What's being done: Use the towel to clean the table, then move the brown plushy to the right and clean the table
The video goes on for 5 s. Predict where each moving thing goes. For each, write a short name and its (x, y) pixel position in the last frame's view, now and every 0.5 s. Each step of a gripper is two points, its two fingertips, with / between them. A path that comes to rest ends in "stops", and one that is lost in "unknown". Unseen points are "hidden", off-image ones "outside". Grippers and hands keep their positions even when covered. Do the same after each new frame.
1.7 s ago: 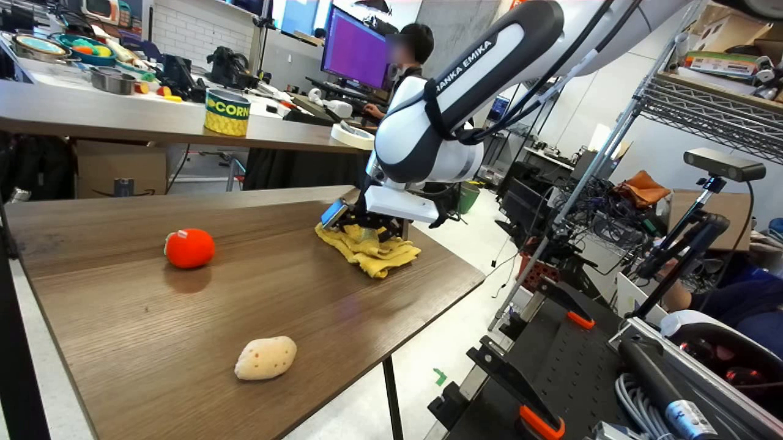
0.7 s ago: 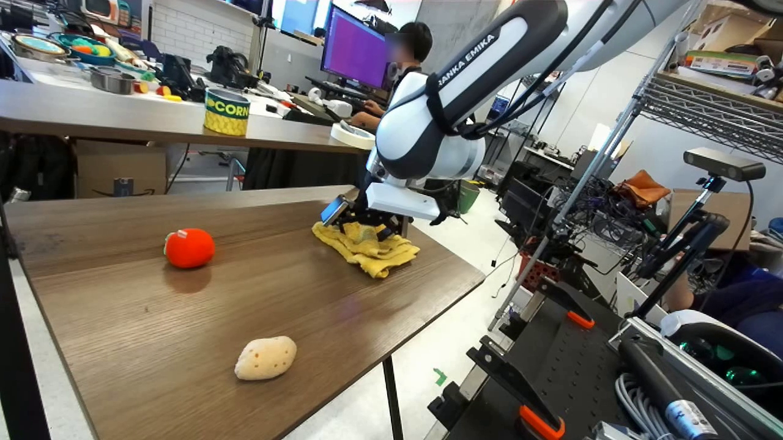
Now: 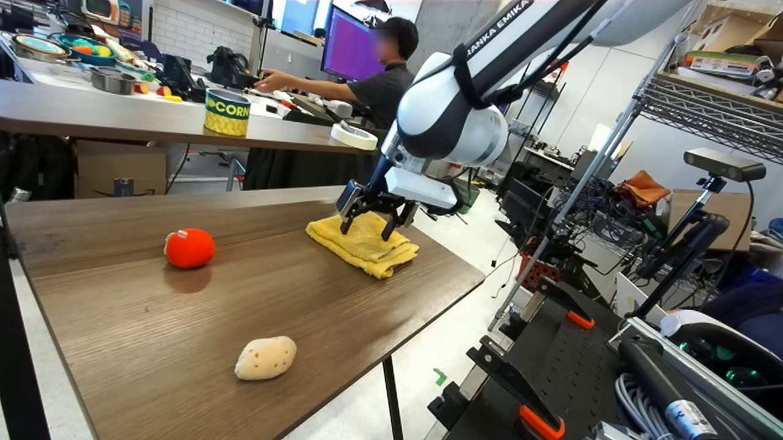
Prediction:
yellow towel: (363, 243) (363, 225) (366, 223) (369, 224) (377, 252) (400, 277) (428, 270) (394, 277) (362, 282) (346, 269) (335, 260)
gripper: (383, 238)/(345, 232) (375, 236)/(339, 228) (364, 219)/(331, 204) (380, 234)/(346, 229) (387, 253)/(353, 262) (410, 277)/(381, 298) (444, 260)/(414, 278) (425, 261)/(393, 274) (370, 290)/(330, 307) (352, 262)/(309, 269) (356, 251)/(314, 254)

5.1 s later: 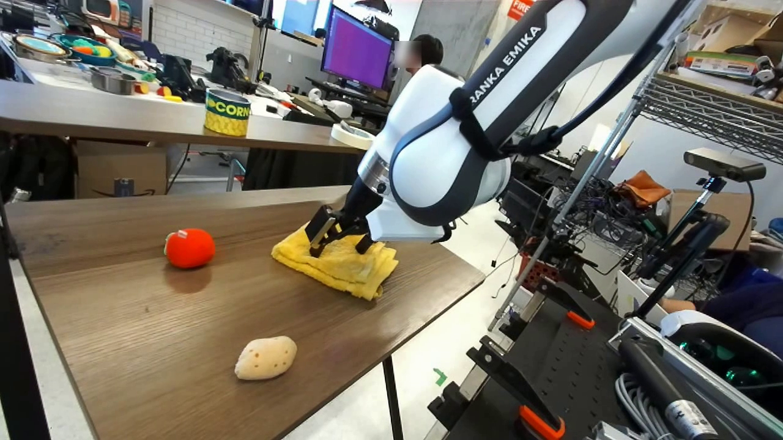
yellow towel: (335, 260) (289, 253) (296, 222) (288, 226) (240, 248) (210, 260) stops
red plush tomato: (190, 248) (190, 248) (190, 248) (188, 248) (135, 287) (82, 340) hidden hidden hidden hidden hidden
light brown plush potato: (266, 358) (266, 358) (266, 358) (266, 358) (266, 358) (266, 358) (266, 358) (266, 358) (266, 358) (266, 358) (284, 350)
gripper: (357, 253)/(315, 256) (314, 251)/(266, 251) (319, 218)/(277, 208) (306, 224)/(264, 219) (261, 244)/(205, 249) (226, 234)/(143, 239) (194, 255)/(88, 263) (224, 311)/(136, 332) (257, 324)/(183, 356) (284, 344)/(221, 387) (281, 349)/(256, 367)

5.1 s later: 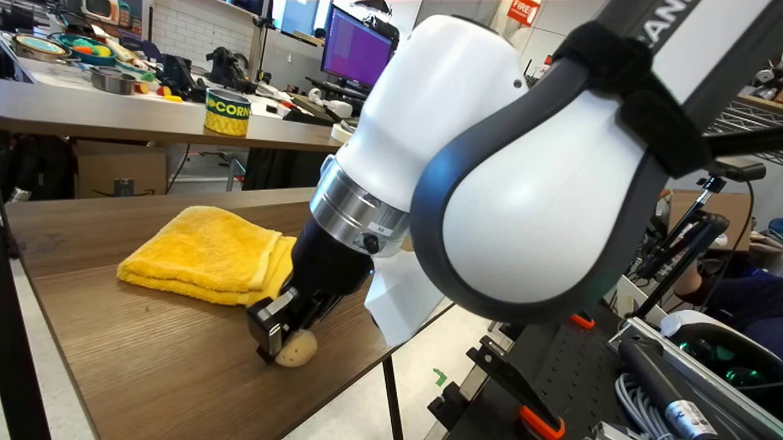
yellow towel: (210, 260) (210, 260) (210, 260) (210, 260) (210, 260) (210, 260) (210, 260) (208, 261) (180, 265) (220, 303) (254, 336)
light brown plush potato: (291, 347) (345, 207) (390, 173) (404, 194) (394, 208) (385, 211) (383, 211) (383, 211) (383, 211) hidden hidden
gripper: (281, 344)/(266, 354) (335, 207)/(327, 206) (387, 175)/(381, 172) (407, 196)/(401, 194) (397, 211)/(389, 208) (389, 203)/(362, 192) (319, 216)/(272, 197) (271, 252)/(206, 243) (234, 254)/(159, 249) (251, 290)/(178, 294) (315, 358)/(253, 397)

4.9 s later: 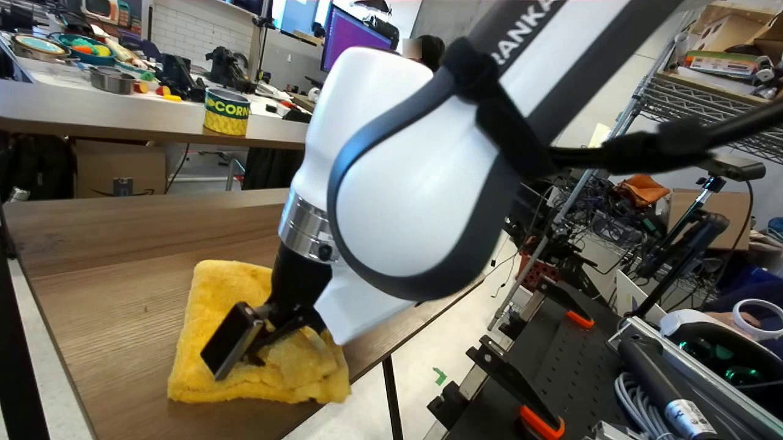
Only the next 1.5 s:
gripper: (308, 345)/(245, 378) (351, 420)/outside (409, 360)/(370, 400) (411, 345)/(371, 380)

